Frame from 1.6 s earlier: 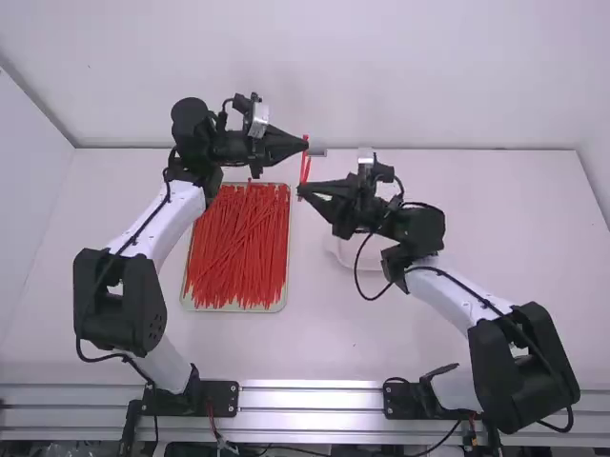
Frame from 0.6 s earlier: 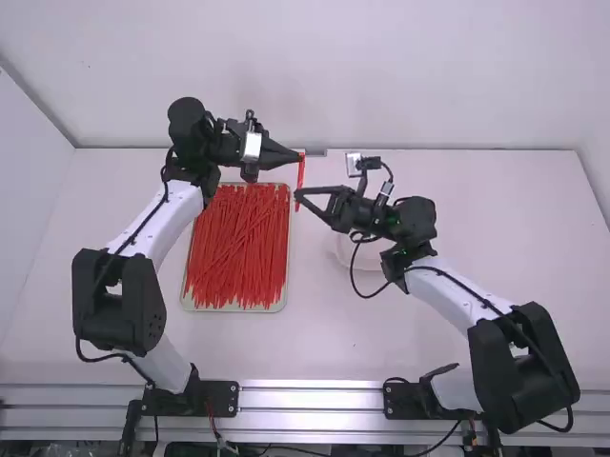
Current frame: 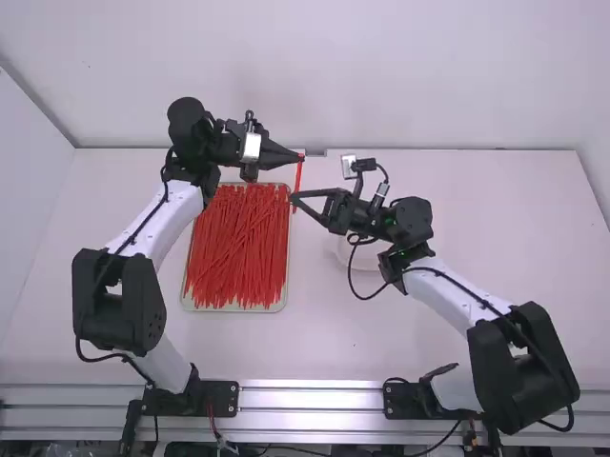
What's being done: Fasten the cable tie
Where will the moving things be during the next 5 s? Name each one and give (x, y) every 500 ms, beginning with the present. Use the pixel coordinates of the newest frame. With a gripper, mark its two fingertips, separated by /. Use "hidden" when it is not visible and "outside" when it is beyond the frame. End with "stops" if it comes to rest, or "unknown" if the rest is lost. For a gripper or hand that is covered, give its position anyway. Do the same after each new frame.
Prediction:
red cable tie: (297, 184) (299, 183) (301, 182) (300, 183) (301, 183) (302, 184) (305, 181) (307, 180) (309, 179) (311, 179) (315, 181)
robot's left gripper: (303, 158)/(303, 158) (303, 157)/(303, 157) (303, 158)/(303, 158) (303, 158)/(303, 158) (309, 161)/(309, 161) (309, 161)/(309, 161) (310, 162)/(310, 162) (311, 164)/(311, 164) (314, 164)/(314, 164) (316, 165)/(316, 165) (319, 168)/(319, 168)
robot's right gripper: (293, 197)/(293, 197) (293, 197)/(293, 197) (298, 192)/(298, 192) (296, 194)/(296, 194) (296, 193)/(296, 193) (298, 191)/(298, 191) (302, 186)/(302, 186) (307, 179)/(307, 179) (307, 178)/(307, 178) (313, 175)/(313, 175) (317, 172)/(317, 172)

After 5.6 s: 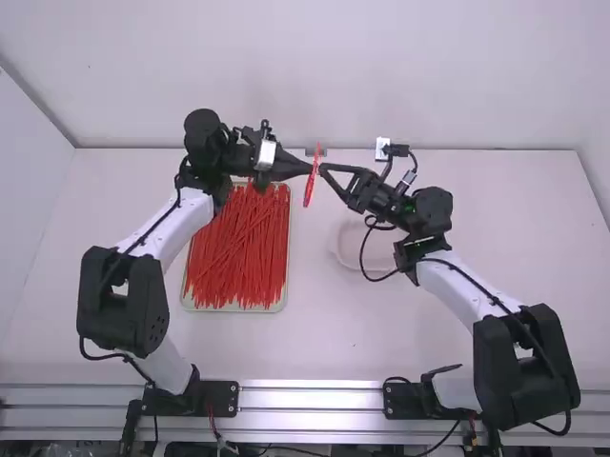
red cable tie: (312, 178) (315, 184) (317, 189) (319, 191) (320, 194) (319, 199) (319, 203) (326, 203) (330, 202) (325, 194) (322, 181)
robot's left gripper: (316, 170)/(316, 170) (317, 176)/(317, 176) (322, 179)/(322, 179) (326, 182)/(326, 182) (326, 185)/(326, 185) (324, 197)/(324, 197) (322, 208)/(322, 208) (320, 224)/(320, 224) (318, 235)/(318, 235) (314, 235)/(314, 235) (308, 210)/(308, 210)
robot's right gripper: (321, 168)/(322, 167) (326, 161)/(327, 160) (325, 161)/(326, 160) (323, 161)/(323, 161) (322, 163)/(322, 163) (321, 168)/(321, 168) (323, 169)/(323, 169) (335, 164)/(335, 164) (344, 161)/(344, 161) (353, 157)/(352, 149) (325, 181)/(328, 181)

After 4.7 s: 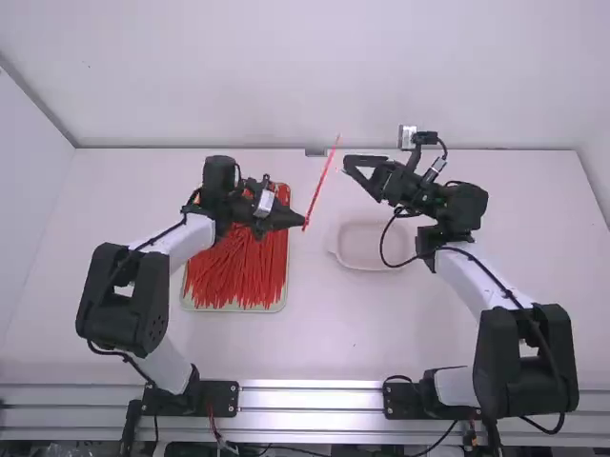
red cable tie: (319, 187) (324, 178) (330, 169) (330, 167) (339, 169) (363, 170) (376, 183) (379, 200) (377, 210) (371, 224) (364, 237)
robot's left gripper: (308, 223)/(308, 223) (308, 205)/(308, 205) (317, 206)/(317, 206) (317, 207)/(317, 207) (321, 177)/(312, 222) (298, 172)/(299, 198) (293, 192)/(301, 206) (290, 207)/(300, 220) (287, 208)/(300, 220) stops
robot's right gripper: (347, 165)/(345, 159) (317, 188)/(322, 184) (314, 189)/(318, 183) (314, 187)/(314, 187) (325, 192)/(325, 192) (348, 188)/(348, 188) (362, 201)/(362, 201) (365, 212)/(365, 212) (370, 220)/(370, 220) (368, 227)/(368, 227) (355, 223)/(387, 227)

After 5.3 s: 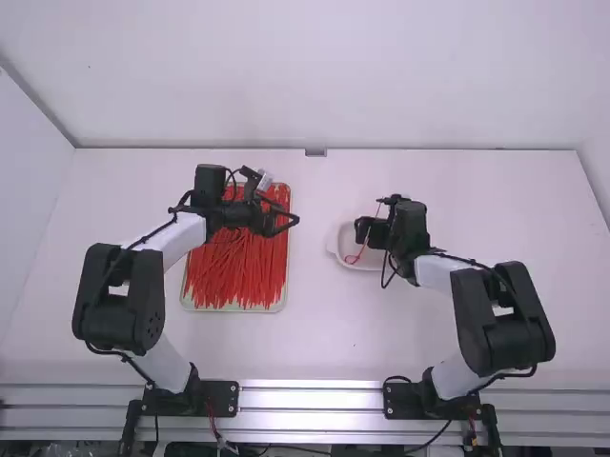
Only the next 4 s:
robot's left gripper: (282, 207)/(298, 220) (260, 209)/(281, 220) (234, 212)/(264, 222) (232, 212)/(263, 221) (221, 214)/(248, 221) (199, 226)/(217, 228) (202, 264)/(206, 264) (204, 271)/(204, 271) (199, 263)/(199, 263)
robot's right gripper: (356, 222)/(388, 226) (361, 219)/(395, 222) (365, 222)/(402, 225) (368, 221)/(403, 223) (412, 239)/(443, 243) (416, 276)/(433, 277) (425, 274)/(429, 274) (433, 264)/(433, 264) (436, 261)/(436, 261)

